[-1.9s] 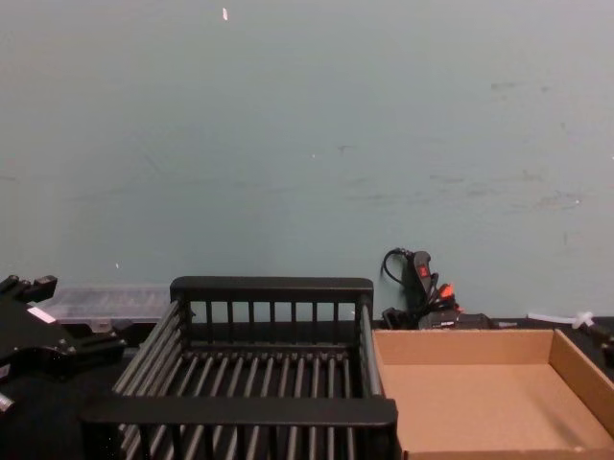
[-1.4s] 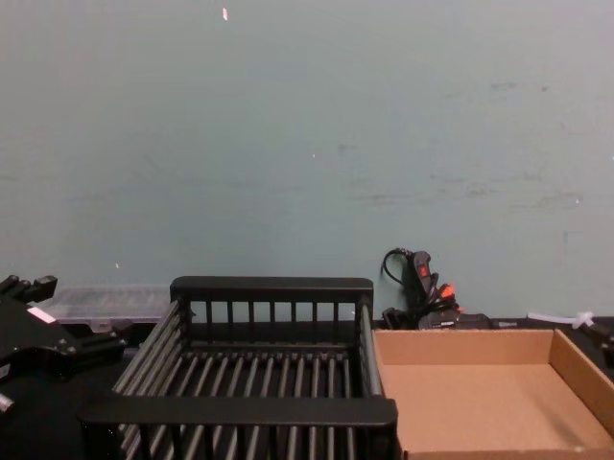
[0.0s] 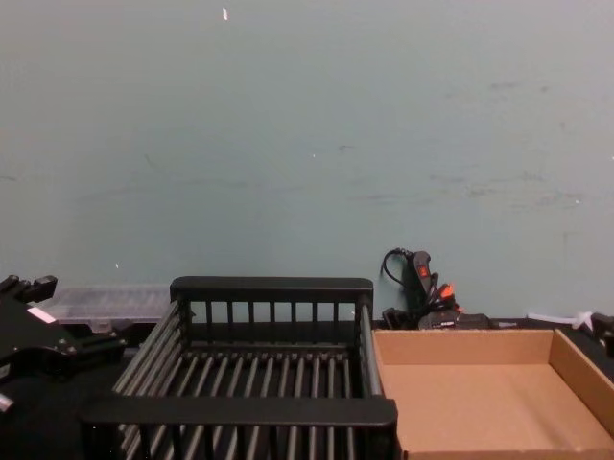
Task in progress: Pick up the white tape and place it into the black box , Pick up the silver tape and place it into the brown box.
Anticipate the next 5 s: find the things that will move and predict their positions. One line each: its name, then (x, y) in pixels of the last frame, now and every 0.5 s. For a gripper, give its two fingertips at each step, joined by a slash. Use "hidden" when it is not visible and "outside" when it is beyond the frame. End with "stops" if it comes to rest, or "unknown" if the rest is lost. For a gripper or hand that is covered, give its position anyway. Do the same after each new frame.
robot's right gripper: (597, 310)/outside (592, 294)/outside (582, 302)/outside (575, 356)/outside (589, 432)/outside outside outside outside outside outside outside

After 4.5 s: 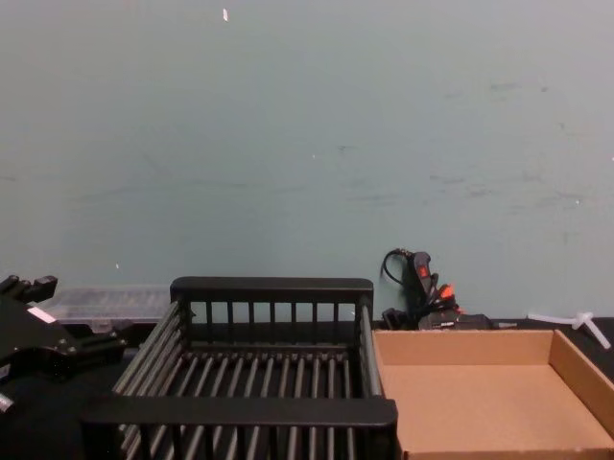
silver tape roll: hidden hidden hidden hidden hidden (602, 431) (591, 365) (562, 331) (536, 330) (519, 346) (513, 371)
robot's right gripper: outside outside outside outside outside outside (608, 329)/outside (577, 283)/(590, 279) (548, 289)/(560, 285) (533, 318)/(545, 313) (527, 332)/(539, 327)

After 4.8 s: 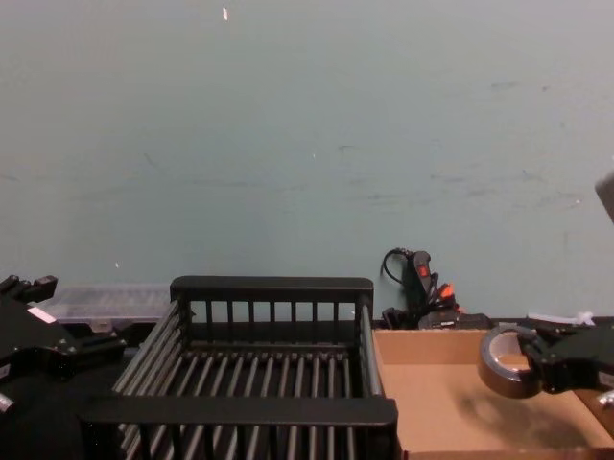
silver tape roll: (512, 361) (514, 386) (515, 398) stops
robot's right gripper: (527, 332)/(539, 328) (525, 332)/(542, 325) (508, 337)/(556, 318) (499, 341)/(567, 315) (498, 337)/(566, 312) (503, 328)/(573, 303) (504, 371)/(573, 337) (500, 454)/(567, 407) outside outside outside

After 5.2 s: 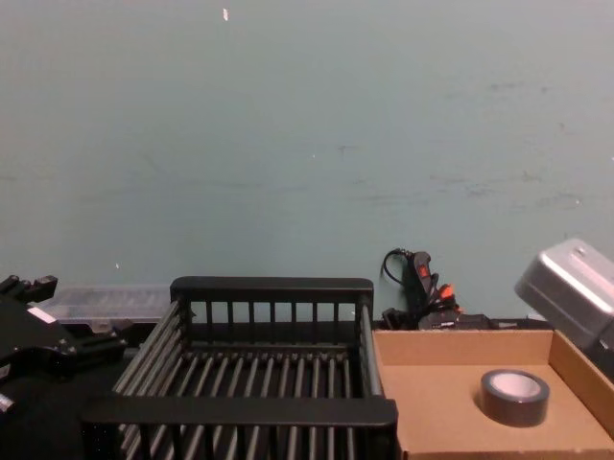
white tape roll: hidden hidden hidden hidden hidden hidden hidden hidden hidden (420, 426) (389, 372)
robot's right gripper: outside outside outside outside outside outside outside outside outside/(471, 454) (465, 362)/(473, 357) (436, 290)/(444, 286)

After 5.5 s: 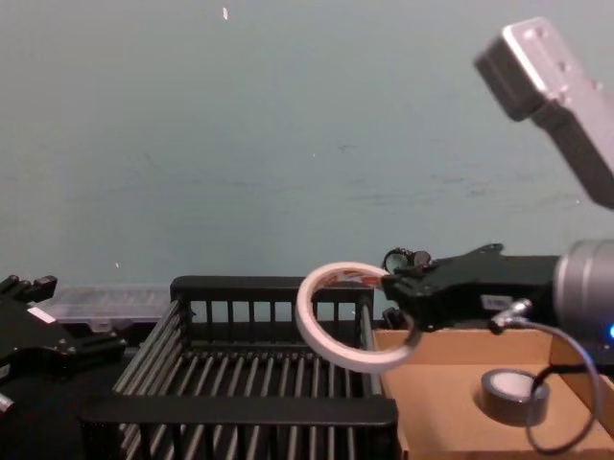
white tape roll: (359, 317) (316, 314) (286, 321) (265, 333) (268, 377) (279, 403) stops
robot's right gripper: (389, 275)/(397, 271) (338, 270)/(345, 266) (306, 277)/(313, 273) (292, 293)/(299, 289) (289, 294)/(300, 287) (274, 301)/(310, 278) (263, 308)/(322, 271) (288, 281)/(349, 247) (372, 244)/(436, 213) (487, 272)/(555, 242) (520, 316)/(590, 279)

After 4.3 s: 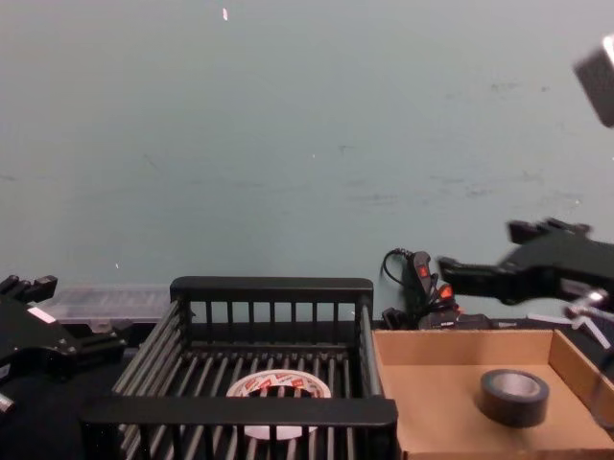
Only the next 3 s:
robot's right gripper: (443, 255)/(509, 225) (512, 297)/(581, 263) (528, 339)/(598, 299) (532, 346)/(602, 306) stops

